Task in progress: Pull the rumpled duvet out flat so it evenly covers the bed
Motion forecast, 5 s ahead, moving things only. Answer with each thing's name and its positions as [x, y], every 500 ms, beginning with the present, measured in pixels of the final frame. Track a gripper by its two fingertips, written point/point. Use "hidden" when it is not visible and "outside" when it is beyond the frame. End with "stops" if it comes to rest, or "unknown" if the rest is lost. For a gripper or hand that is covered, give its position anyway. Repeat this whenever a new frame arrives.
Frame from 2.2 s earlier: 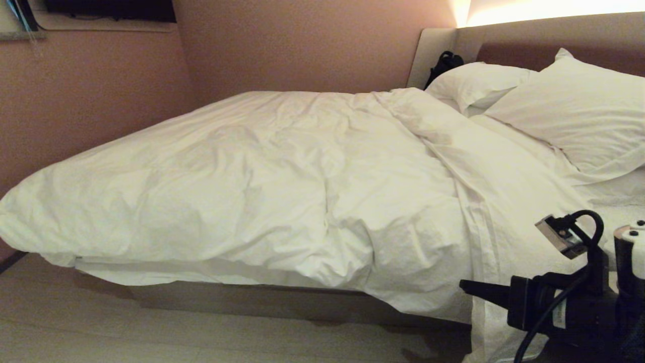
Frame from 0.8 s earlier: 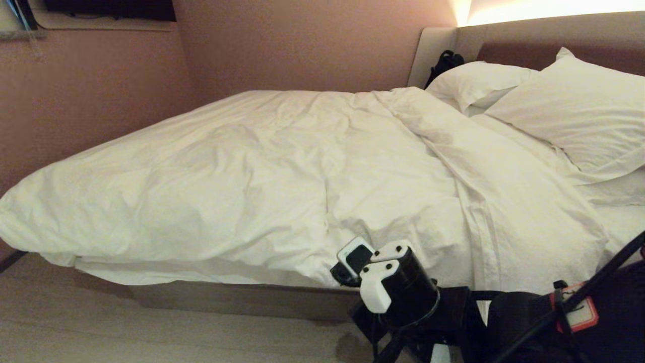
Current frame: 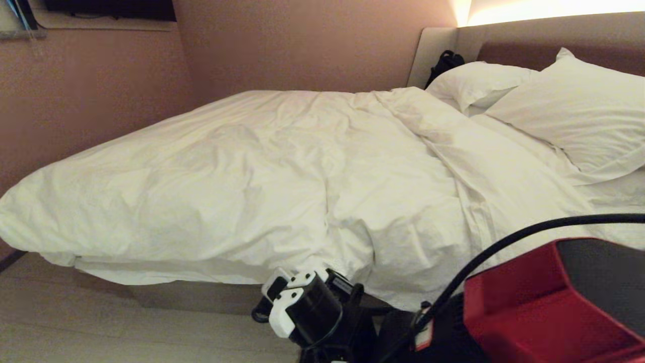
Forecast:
robot's right gripper: [290, 307]/[315, 269] [289, 290]/[314, 254] [298, 265]/[323, 232] [294, 263]/[319, 231] [307, 246]/[311, 241] [308, 248]/[309, 248] [302, 281]/[303, 280] [291, 308]/[291, 308] [285, 324]/[286, 323] [275, 337]/[288, 312] [244, 277]/[273, 248]

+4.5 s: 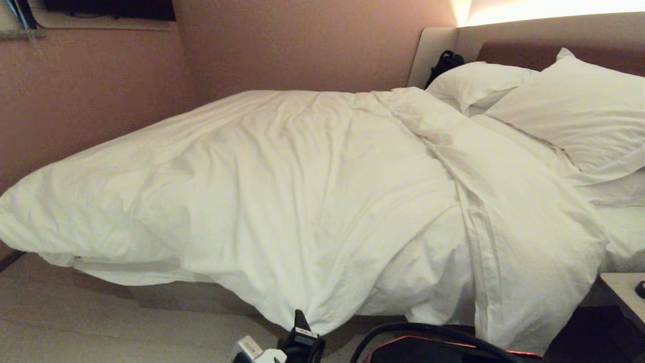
robot's right gripper: [272, 336]/[287, 310] [247, 270]/[276, 242] [330, 182]/[336, 179] [402, 152]/[402, 152] [506, 185]/[507, 185] [541, 230]/[542, 230] [533, 257]/[533, 257] [523, 250]/[523, 250] [501, 263]/[530, 264] [473, 275]/[515, 275] [460, 277]/[508, 280]

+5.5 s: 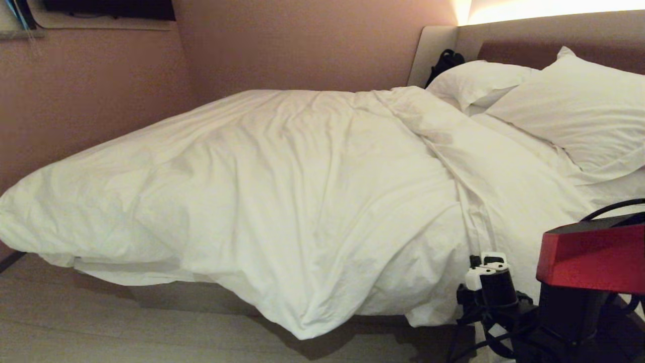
robot's right gripper: [458, 278]/[508, 283] [464, 279]/[515, 285] [468, 280]/[519, 286] [478, 277]/[530, 284] [486, 275]/[539, 282] [490, 276]/[542, 283] [508, 276]/[520, 278] [510, 277]/[511, 277] [499, 275]/[500, 275] [487, 285]/[488, 285] [488, 296]/[489, 296]

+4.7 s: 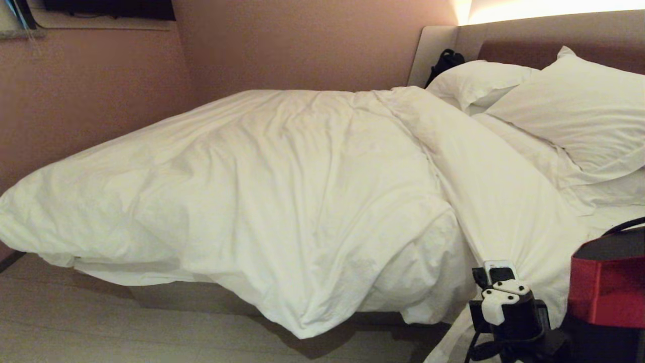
robot's right gripper: [487, 291]/[488, 291] [490, 296]/[490, 296] [483, 290]/[484, 290] [477, 305]/[477, 305] [473, 295]/[473, 295] [488, 250]/[488, 250] [509, 218]/[509, 218] [530, 193]/[530, 193] [564, 142]/[564, 142] [632, 112]/[632, 112] outside

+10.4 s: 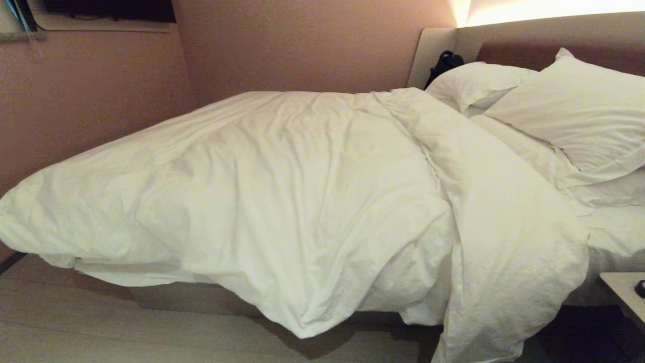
white duvet: [319, 208] [319, 208] [332, 208] [350, 208] [370, 208] [378, 209] [375, 215] [365, 225] [362, 228] [366, 228] [383, 228]

